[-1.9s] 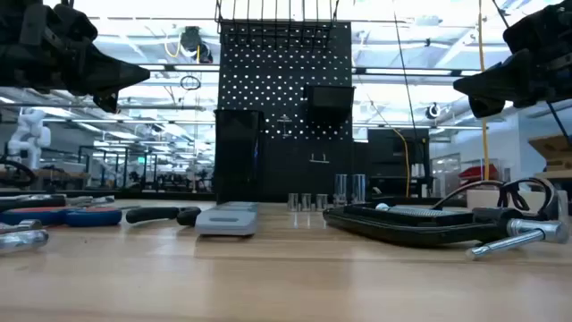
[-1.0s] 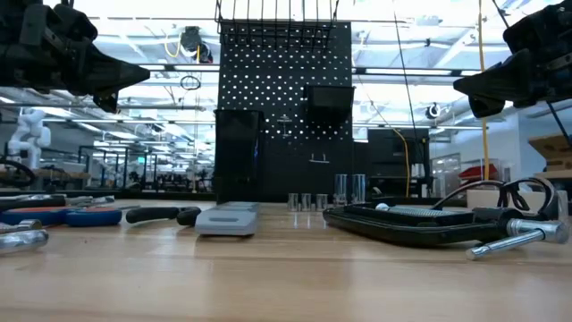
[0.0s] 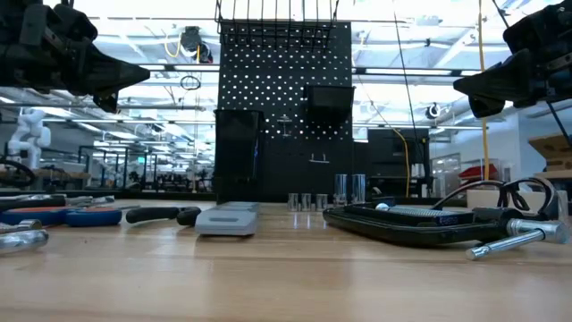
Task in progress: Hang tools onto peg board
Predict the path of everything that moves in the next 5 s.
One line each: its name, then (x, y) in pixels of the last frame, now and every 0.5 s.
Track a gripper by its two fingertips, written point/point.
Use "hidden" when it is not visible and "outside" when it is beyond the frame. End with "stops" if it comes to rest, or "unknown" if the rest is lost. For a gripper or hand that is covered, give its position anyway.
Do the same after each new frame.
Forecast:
robot's left gripper: (148, 75)/(148, 75) (148, 75)/(148, 75) (148, 75)/(148, 75) (148, 75)/(148, 75) (150, 64)/(150, 64) (147, 29)/(147, 29) (153, 11)/(153, 11) (182, 24)/(181, 23) (187, 47)/(185, 40) (199, 61)/(199, 57) (208, 40)/(206, 39)
robot's right gripper: (455, 86)/(455, 86) (455, 86)/(455, 86) (455, 86)/(455, 86) (455, 86)/(455, 86) (451, 69)/(451, 69) (447, 49)/(445, 51) (433, 17)/(429, 27) (408, 30)/(405, 46) (388, 58)/(384, 71) (383, 52)/(376, 62) (366, 82)/(362, 92)

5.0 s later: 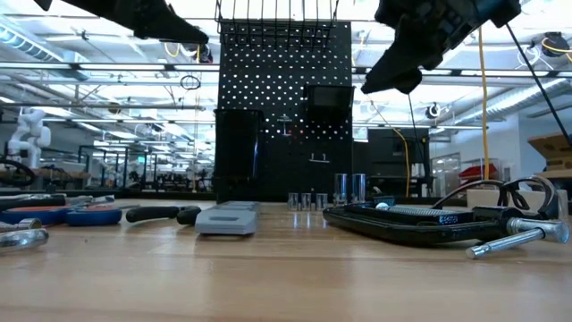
tall chrome socket: (358, 190) (358, 190) (358, 190) (358, 190) (358, 190) (358, 190) (358, 190) (358, 190) (357, 189) (370, 159) (340, 74)
robot's left gripper: (208, 40)/(206, 39) (208, 48)/(205, 45) (212, 63)/(209, 61) (211, 72)/(208, 69) stops
robot's right gripper: (366, 82)/(362, 92) (362, 99)/(359, 108) (375, 152)/(373, 149) (363, 161)/(362, 161) (364, 168)/(364, 167) (364, 177)/(364, 174) (354, 177)/(353, 175) (349, 190)/(349, 188) (355, 193)/(355, 192) (364, 147)/(364, 147) (335, 58)/(337, 57)

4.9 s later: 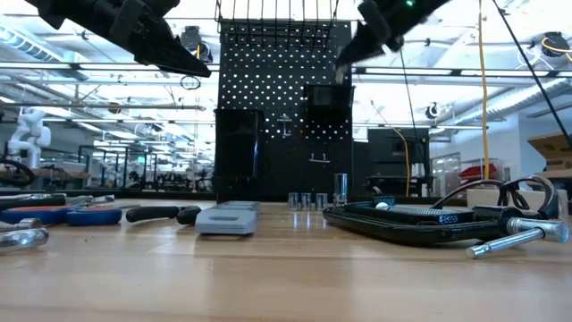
tall chrome socket: (341, 191) (341, 191) (341, 191) (341, 191) (341, 191) (341, 191) (341, 191) (341, 191) (342, 189) (346, 144) (343, 75)
robot's left gripper: (210, 74)/(206, 71) (210, 74)/(206, 71) (210, 74)/(206, 71) (210, 74)/(206, 71) (212, 71)/(208, 67) (214, 66)/(211, 61) (213, 68)/(209, 63) (213, 68)/(209, 64) (212, 69)/(209, 65) (203, 69)/(201, 64) (200, 97)/(196, 92)
robot's right gripper: (337, 63)/(340, 63) (334, 75)/(337, 74) (331, 75)/(339, 72) (329, 65)/(339, 61) (346, 97)/(346, 103) (339, 139)/(345, 143) (328, 173)/(337, 172) (326, 185)/(334, 184) (331, 186)/(333, 186) (341, 142)/(344, 143) (338, 50)/(341, 53)

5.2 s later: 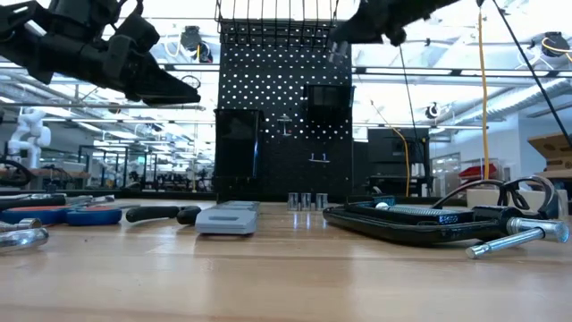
tall chrome socket: (339, 48) (337, 72) hidden hidden hidden hidden hidden hidden hidden hidden hidden
short chrome socket: (322, 202) (322, 202) (322, 202) (322, 202) (322, 202) (322, 202) (322, 202) (322, 202) (323, 197) (328, 147) (332, 80)
robot's right gripper: (333, 39)/(336, 41) (330, 66)/(334, 66) (327, 68)/(337, 68) (320, 51)/(330, 55) (317, 66)/(315, 77) (315, 147)/(318, 149) (314, 190)/(320, 183) (315, 203)/(321, 196) (316, 205)/(317, 203) (324, 151)/(325, 151) (332, 56)/(335, 57)

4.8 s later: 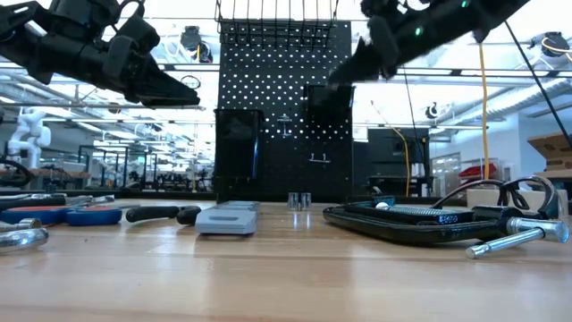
robot's left gripper: (199, 100)/(197, 95) (200, 97)/(198, 91) (201, 96)/(198, 91) (200, 97)/(198, 91) (200, 97)/(198, 91) (200, 98)/(198, 92) (199, 93)/(193, 85) (187, 71)/(170, 58) (201, 120)/(196, 115) (201, 123)/(200, 121) (201, 118)/(195, 114)
robot's right gripper: (329, 78)/(331, 79) (335, 60)/(338, 61) (334, 63)/(337, 64) (321, 80)/(324, 80) (316, 80)/(327, 80) (320, 68)/(329, 70) (319, 101)/(324, 110) (311, 161)/(320, 162) (304, 188)/(312, 187) (301, 196)/(307, 194) (300, 195)/(305, 194)

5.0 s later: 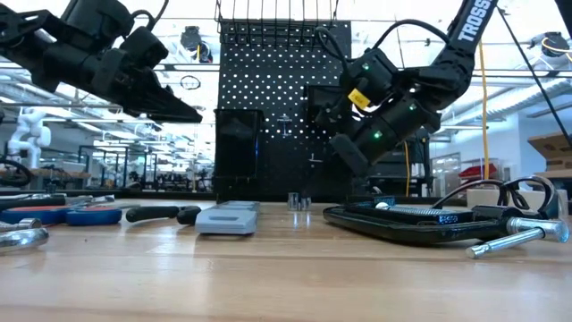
short chrome socket: (306, 202) (303, 202) (314, 182) (326, 131) (329, 64) (333, 68) (326, 77) hidden hidden hidden hidden
robot's left gripper: (201, 118)/(195, 114) (201, 119)/(195, 114) (201, 119)/(195, 115) (205, 110)/(199, 105) (211, 94)/(211, 87) (206, 101)/(211, 96) (206, 103)/(210, 98) (206, 103)/(210, 98) (206, 103)/(210, 99) (206, 104)/(210, 99) (209, 100)/(211, 94)
robot's right gripper: (300, 195)/(305, 194) (299, 201)/(303, 200) (308, 205)/(309, 204) (313, 123)/(315, 124) (326, 68)/(328, 69) (333, 70)/(336, 70) (318, 84)/(320, 84) (314, 85)/(323, 85) (338, 77)/(346, 79) (344, 102)/(350, 105) (329, 138)/(332, 144)

